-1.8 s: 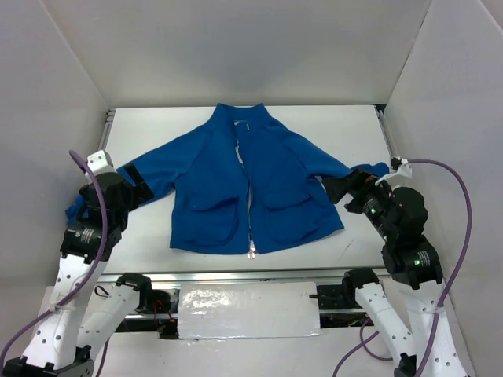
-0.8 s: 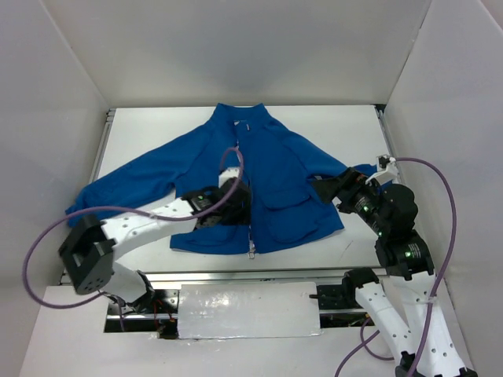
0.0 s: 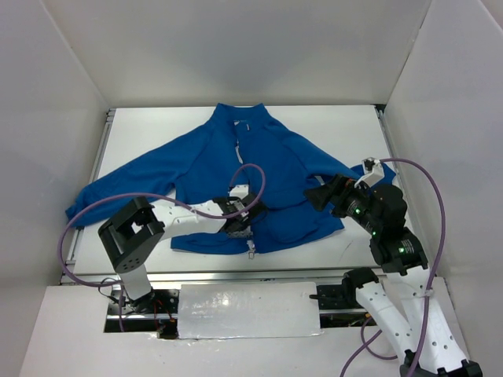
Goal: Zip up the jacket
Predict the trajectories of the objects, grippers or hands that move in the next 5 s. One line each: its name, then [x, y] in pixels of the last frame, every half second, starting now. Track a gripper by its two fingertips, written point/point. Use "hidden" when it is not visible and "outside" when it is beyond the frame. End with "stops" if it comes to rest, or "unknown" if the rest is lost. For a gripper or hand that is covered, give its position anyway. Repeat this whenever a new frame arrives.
robot's left gripper: [240, 233]/[244, 233] [242, 219]/[244, 219] [242, 226]/[244, 226] [232, 224]/[255, 229] [233, 234]/[251, 240] [243, 235]/[245, 236] [242, 239]/[242, 239] [243, 242]/[243, 243] [246, 241]/[246, 241] [242, 239]/[250, 245] [247, 244]/[247, 245]
robot's right gripper: [305, 191]/[325, 195] [272, 206]/[289, 207] [231, 209]/[247, 213] [232, 212]/[233, 212] [229, 210]/[229, 210] [226, 210]/[226, 210] [234, 218]/[238, 218] [238, 228]/[240, 226] [238, 230]/[238, 230] [238, 229]/[239, 229] [240, 229]/[242, 227]

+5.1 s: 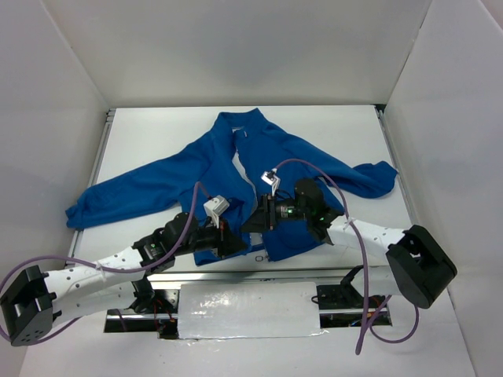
robot's left gripper: [247, 245]/[247, 245] [244, 242]/[245, 242] [228, 235]/[229, 235] [220, 234]/[221, 234] [221, 237]/[222, 237] [222, 237]/[223, 237] [222, 237]/[222, 237] [221, 216]/[222, 216] [214, 200]/[215, 200] [211, 198]/[212, 198] [208, 196]/[209, 196]
robot's right gripper: [240, 229]/[243, 227] [249, 227]/[256, 223] [262, 246]/[279, 241] [267, 254]/[282, 247] [269, 253]/[282, 247] [271, 254]/[282, 250] [272, 252]/[272, 252] [253, 212]/[253, 212] [258, 203]/[258, 203] [226, 200]/[226, 200] [237, 210]/[237, 210]

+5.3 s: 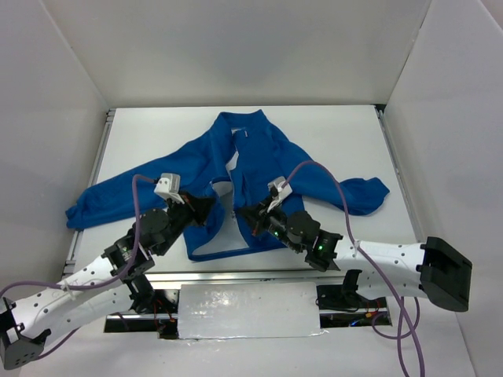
robot's left gripper: [213, 197]/[214, 197] [226, 207]/[226, 207] [225, 212]/[225, 212] [224, 212]/[225, 212] [226, 215]/[226, 215] [226, 216]/[227, 216] [230, 218]/[231, 218] [232, 222]/[232, 222] [235, 229]/[236, 230] [236, 237]/[237, 237] [237, 238]/[238, 239]
robot's right gripper: [239, 208]/[239, 208] [238, 208]/[238, 208] [240, 211]/[240, 211] [240, 215]/[240, 215] [239, 215]/[239, 215] [240, 215]/[240, 215] [242, 215]/[242, 215] [243, 217]/[243, 217] [242, 220]/[243, 220] [239, 224]/[247, 222] [240, 224]/[260, 218]

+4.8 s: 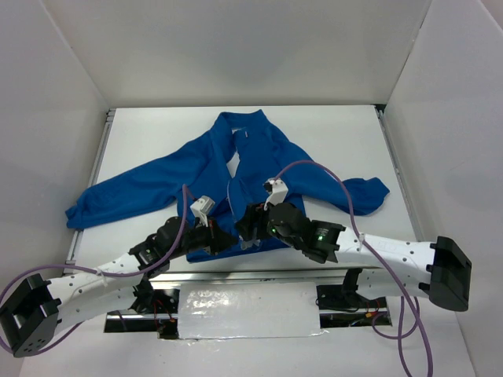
robot's right gripper: [236, 224]/[254, 219] [241, 245]/[256, 238] [237, 256]/[250, 250] [236, 250]/[246, 246] [240, 246]/[244, 245] [243, 246]/[243, 246] [238, 244]/[238, 244] [240, 234]/[240, 234] [235, 231]/[235, 231] [224, 187]/[224, 187] [235, 125]/[235, 125]

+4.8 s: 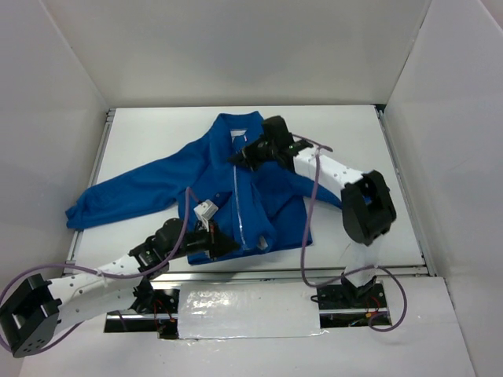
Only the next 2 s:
blue zip-up jacket: [235, 189] [242, 184] [248, 179] stops
robot's left gripper: [239, 245]/[240, 245] [227, 246]/[228, 246] [225, 238]/[225, 237] [208, 242]/[230, 242] [155, 190]/[184, 178]
robot's right gripper: [230, 159]/[230, 159] [251, 103]/[251, 103] [265, 80]/[265, 80] [287, 47]/[288, 68] [324, 59]/[344, 67]

